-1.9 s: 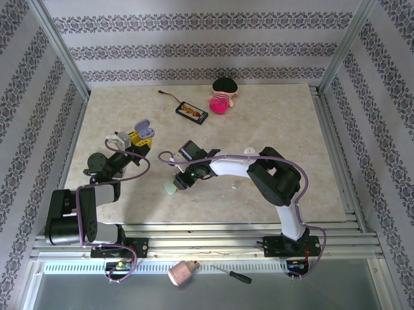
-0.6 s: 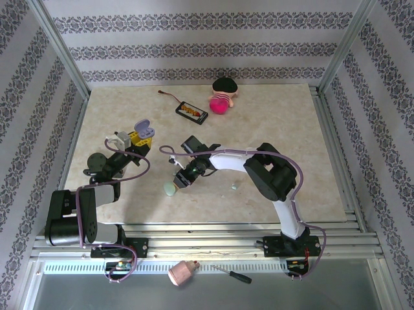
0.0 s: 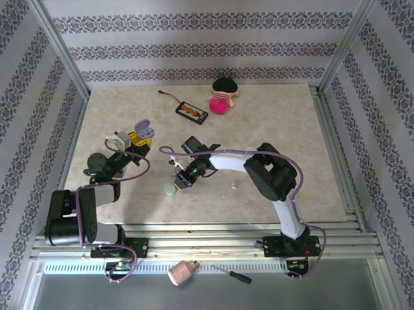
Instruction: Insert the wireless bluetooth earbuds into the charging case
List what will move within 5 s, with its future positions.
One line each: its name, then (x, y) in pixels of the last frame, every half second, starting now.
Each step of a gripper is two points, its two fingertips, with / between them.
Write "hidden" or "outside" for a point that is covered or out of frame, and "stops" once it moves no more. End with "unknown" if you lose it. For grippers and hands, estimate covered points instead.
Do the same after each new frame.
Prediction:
purple earbud charging case: (144, 129) (154, 132) (165, 135) (175, 136) (184, 136) (187, 136) (187, 136) (187, 136) (186, 135) (186, 134) (188, 138)
robot's left gripper: (144, 133)/(149, 137) (144, 133)/(149, 137) (156, 137)/(161, 142) (175, 139)/(179, 144) (184, 140)/(188, 145) stops
robot's right gripper: (177, 186)/(178, 184) (183, 178)/(185, 176) (204, 168)/(206, 167) (205, 151)/(208, 150) (194, 139)/(197, 138) (186, 138)/(189, 136) (184, 138)/(186, 137) (182, 136)/(185, 135) (181, 138)/(186, 135) (185, 138)/(199, 131) (189, 127)/(204, 123)

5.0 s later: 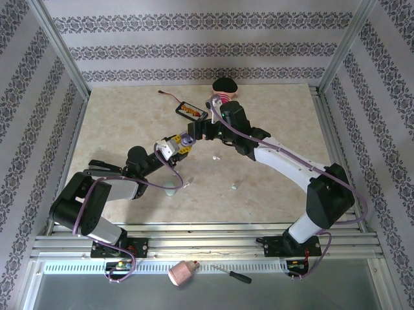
purple earbud charging case: (188, 138) (187, 138) (188, 136) (189, 135) (193, 133) (206, 132) (219, 131) (224, 130) stops
robot's left gripper: (185, 138)/(189, 145) (184, 137)/(188, 143) (185, 134)/(190, 139) (186, 133)/(191, 139) (179, 133)/(193, 150) (177, 143)/(192, 161) (166, 152)/(185, 163) (148, 169)/(170, 167) (133, 176)/(153, 166) (120, 172)/(139, 158) (117, 172)/(136, 158)
robot's right gripper: (189, 127)/(204, 123) (196, 135)/(210, 136) (192, 130)/(194, 137) (191, 131)/(192, 134) (197, 128)/(198, 131) (217, 129)/(219, 131) (221, 125)/(227, 128) (223, 129)/(239, 130) (184, 177)/(197, 164) (164, 188)/(174, 173) (165, 191)/(173, 177)

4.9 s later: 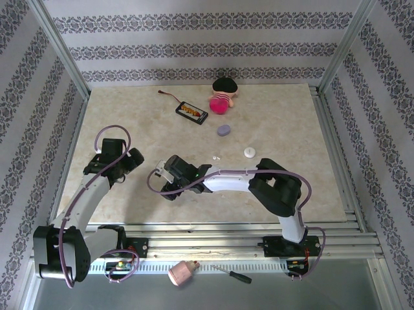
mint green earbud charging case: hidden hidden hidden (188, 160) (199, 157) (197, 168) stops
robot's left gripper: (118, 172)/(137, 158) (117, 171)/(136, 158) (116, 169)/(136, 158) (131, 150)/(152, 148) (178, 149)/(188, 167) (195, 163)/(197, 180) (197, 167)/(197, 178) stops
robot's right gripper: (164, 191)/(173, 176) (169, 191)/(176, 181) (174, 187)/(178, 180) (192, 159)/(196, 153) (203, 164)/(205, 158) (200, 174)/(200, 168) (200, 175)/(200, 169) (200, 176)/(200, 169) (200, 176)/(201, 164) (202, 168)/(205, 154) (203, 163)/(210, 145)

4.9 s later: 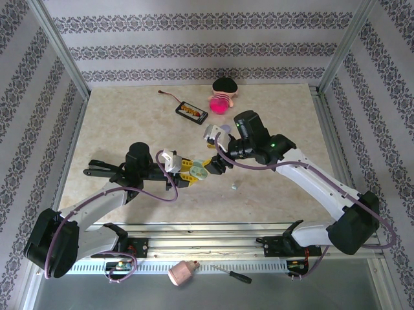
mint green earbud charging case: (199, 169) (199, 168) (199, 168) (199, 167) (198, 166) (198, 165) (199, 165) (200, 165) (199, 163) (197, 160) (196, 159)
robot's left gripper: (197, 169)/(197, 177) (196, 167)/(197, 176) (197, 165)/(198, 172) (197, 166)/(198, 174) (197, 164)/(198, 173) (197, 161)/(198, 175) (197, 163)/(198, 171) (197, 163)/(198, 171) (197, 164)/(198, 172) (195, 161)/(196, 168) (193, 160)/(194, 167)
robot's right gripper: (203, 164)/(209, 147) (208, 166)/(215, 147) (208, 169)/(214, 152) (202, 174)/(204, 162) (202, 172)/(203, 165) (202, 169)/(203, 163) (202, 169)/(203, 164) (202, 168)/(206, 155) (205, 156)/(212, 142) (218, 154)/(228, 139) (237, 165)/(251, 167)

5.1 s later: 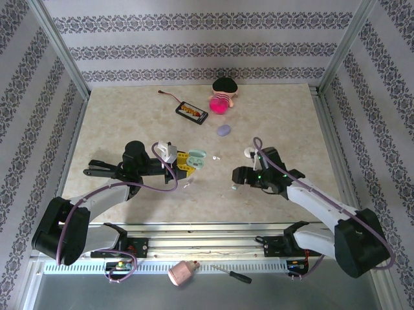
robot's right gripper: (234, 176)/(248, 178) (226, 188)/(237, 192) (229, 184)/(237, 187) (227, 177)/(235, 179) (229, 176)/(234, 176) (229, 181)/(234, 181) (228, 180)/(233, 180) (227, 179)/(232, 180) (225, 179)/(230, 180) (225, 180)/(229, 181) (227, 177)/(230, 177)

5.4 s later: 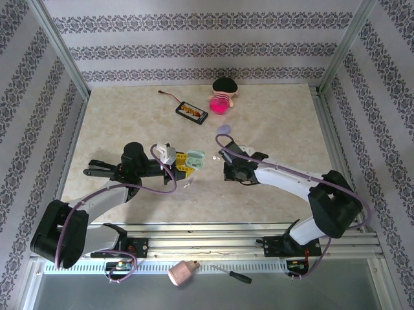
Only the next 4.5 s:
mint green earbud charging case: (195, 160) (194, 158) (194, 157) (194, 156) (194, 155) (189, 151) (169, 140) (151, 134) (146, 132) (146, 132)
mint green earbud: hidden hidden hidden hidden (197, 157) (193, 154) (173, 143) (155, 137) (151, 135) (151, 135)
robot's left gripper: (192, 161)/(193, 168) (191, 160)/(192, 166) (191, 157)/(193, 163) (192, 158)/(193, 165) (191, 158)/(193, 164) (187, 154)/(190, 160) (167, 143)/(171, 148) (149, 138)/(154, 142) (144, 136)/(150, 140) (145, 136)/(150, 139)
robot's right gripper: (233, 172)/(234, 172) (237, 167)/(238, 167) (215, 152)/(216, 152) (199, 154)/(199, 153) (198, 159)/(200, 157) (198, 159)/(209, 152) (201, 160)/(212, 159) (171, 164)/(180, 164) (166, 167)/(174, 166) (171, 174)/(178, 173)

